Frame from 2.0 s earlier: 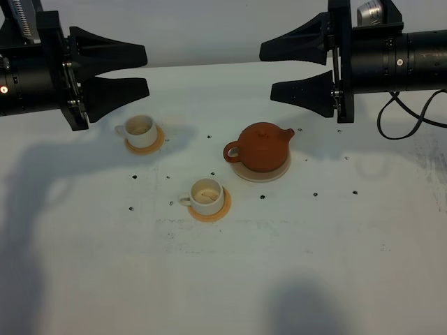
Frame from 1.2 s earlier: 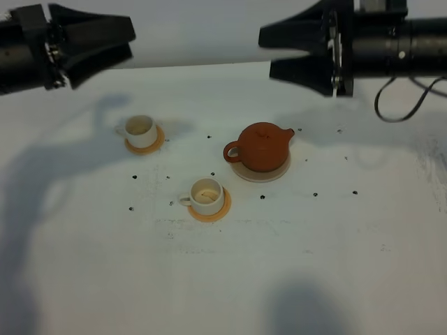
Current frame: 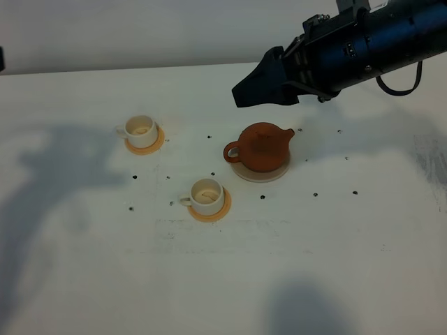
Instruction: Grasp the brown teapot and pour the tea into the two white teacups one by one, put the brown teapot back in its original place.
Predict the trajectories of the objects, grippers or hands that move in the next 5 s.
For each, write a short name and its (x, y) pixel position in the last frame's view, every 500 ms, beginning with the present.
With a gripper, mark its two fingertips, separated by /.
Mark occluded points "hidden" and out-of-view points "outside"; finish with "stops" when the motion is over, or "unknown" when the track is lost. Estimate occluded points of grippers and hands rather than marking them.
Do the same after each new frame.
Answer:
right gripper: (235, 97)/(267, 94) (238, 87)/(270, 89) (211, 90)/(246, 93) (193, 100)/(228, 105) (194, 113)/(224, 117) (192, 114)/(222, 119) (175, 103)/(205, 110) (148, 116)/(179, 121) (144, 125)/(174, 133) (152, 124)/(179, 136) (162, 125)/(190, 139)

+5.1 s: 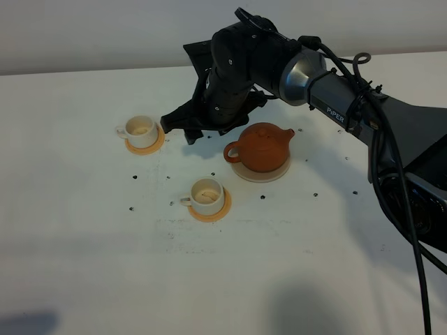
right gripper: (163, 126)/(191, 140) (166, 116)/(193, 129) (172, 122)/(200, 135) (175, 128)/(203, 141) (176, 131)/(204, 144) (176, 134)/(204, 148) (177, 138)/(203, 151) (178, 139)/(205, 153) (179, 141)/(206, 154) (180, 141)/(207, 154) (179, 139)/(205, 151)

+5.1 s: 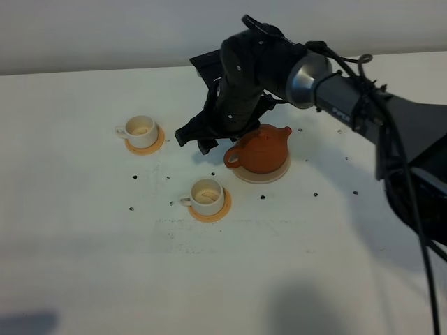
brown teapot: (261, 149) (261, 149) (261, 149) (260, 150) (260, 152) (258, 153) (257, 154) (257, 155) stops
right gripper: (179, 139)/(205, 151) (181, 136)/(205, 146) (181, 143)/(204, 153) (183, 151)/(206, 161) (186, 153)/(210, 165) (187, 159)/(211, 170) (190, 163)/(214, 173) (196, 167)/(219, 178) (200, 172)/(223, 183) (203, 175)/(227, 186) (205, 179)/(230, 189)

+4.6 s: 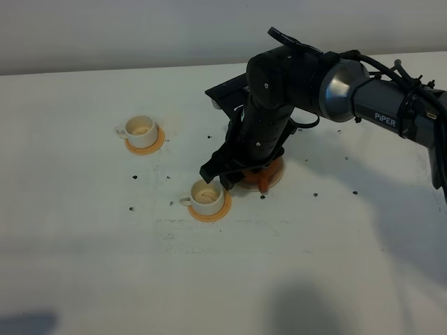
right gripper: (204, 176)/(228, 186) (206, 179)/(230, 190) (210, 182)/(235, 193) (214, 182)/(239, 193) (229, 164)/(258, 169) (250, 161)/(282, 162) (256, 169)/(287, 171) (253, 172)/(283, 176) (249, 173)/(278, 179) (247, 175)/(276, 181) (244, 177)/(273, 183)

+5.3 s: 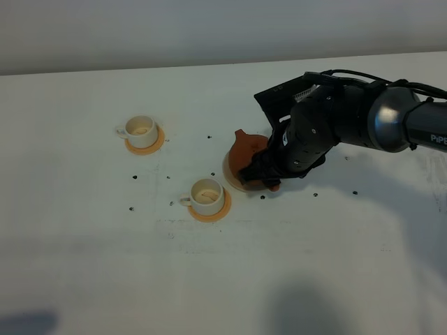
right gripper: (242, 178)/(271, 184) (241, 178)/(270, 183) (241, 179)/(269, 184) (240, 183)/(270, 187) (239, 185)/(268, 189) (246, 185)/(269, 187) (254, 184)/(270, 184) (262, 183)/(271, 181) (270, 177)/(277, 174) (270, 177)/(277, 174) (264, 179)/(271, 176)

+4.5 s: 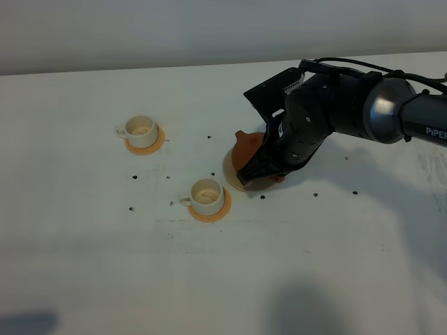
brown teapot: (258, 156) (248, 158) (238, 160) (232, 164) (238, 176) (233, 186) (241, 192) (245, 196) stops
right gripper: (270, 177)/(277, 174) (265, 179)/(272, 176) (259, 181)/(266, 177) (257, 185)/(264, 181) (266, 196)/(272, 192) (263, 205)/(269, 201) (272, 210)/(278, 205) (276, 211)/(282, 206) (276, 208)/(281, 203) stops

